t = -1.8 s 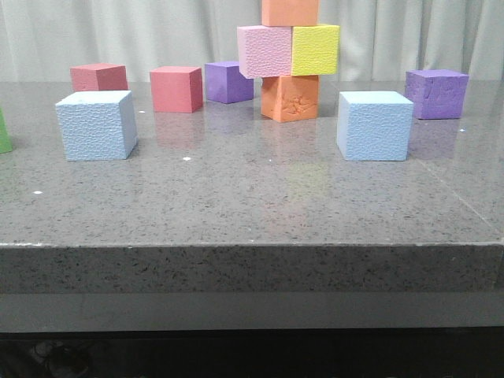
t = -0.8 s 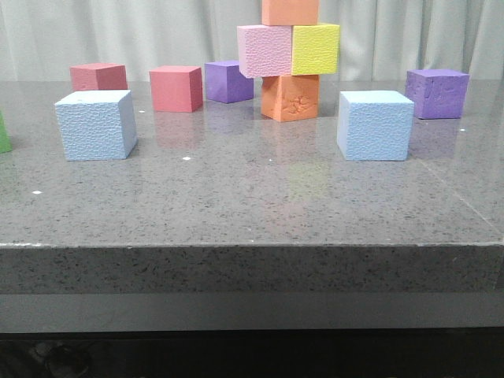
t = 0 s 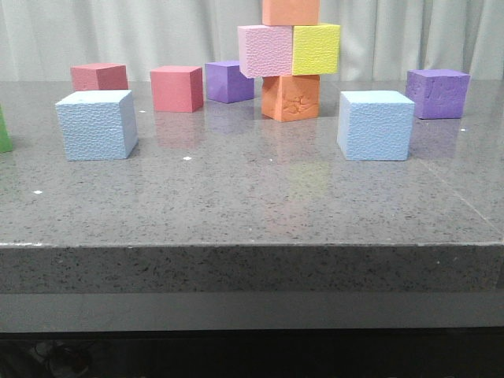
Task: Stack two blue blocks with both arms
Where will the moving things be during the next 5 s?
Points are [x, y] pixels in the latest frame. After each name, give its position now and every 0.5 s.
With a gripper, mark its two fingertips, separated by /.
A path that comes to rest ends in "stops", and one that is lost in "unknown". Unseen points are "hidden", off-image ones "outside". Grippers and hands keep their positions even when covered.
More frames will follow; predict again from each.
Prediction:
light blue foam block: [375, 125] [375, 125] [375, 125] [374, 124] [372, 123] [360, 117] [239, 126] [235, 128] stops
robot's right gripper: outside outside [409, 27]/[484, 31] [341, 69]/[403, 76] [339, 106]/[384, 110] [325, 99]/[371, 102] [210, 107]/[256, 113] [205, 111]/[263, 118] outside outside outside

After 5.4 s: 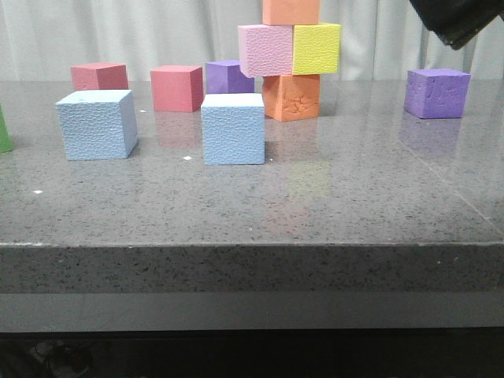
light blue foam block: [97, 125] [97, 125] [97, 125] [97, 125] [101, 116] [122, 77] [176, 57] [227, 49] [228, 62] [228, 69] [228, 69]
robot's left gripper: outside [22, 13]/[86, 17] [72, 79]/[135, 83] [63, 106]/[125, 107] [70, 119]/[125, 120] [92, 88]/[135, 88] [177, 24]/[221, 23] [215, 42]/[261, 39] [206, 55]/[253, 55] [194, 36]/[255, 37] outside

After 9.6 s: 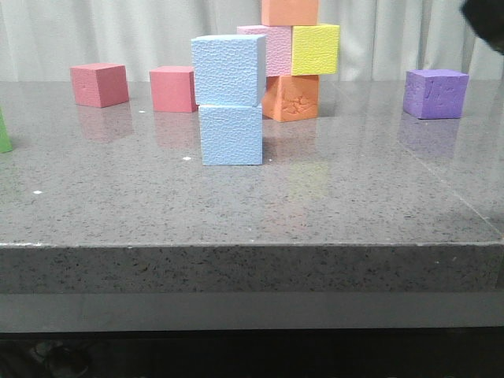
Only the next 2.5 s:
robot's right gripper: [485, 3]/[485, 3] outside outside outside outside outside

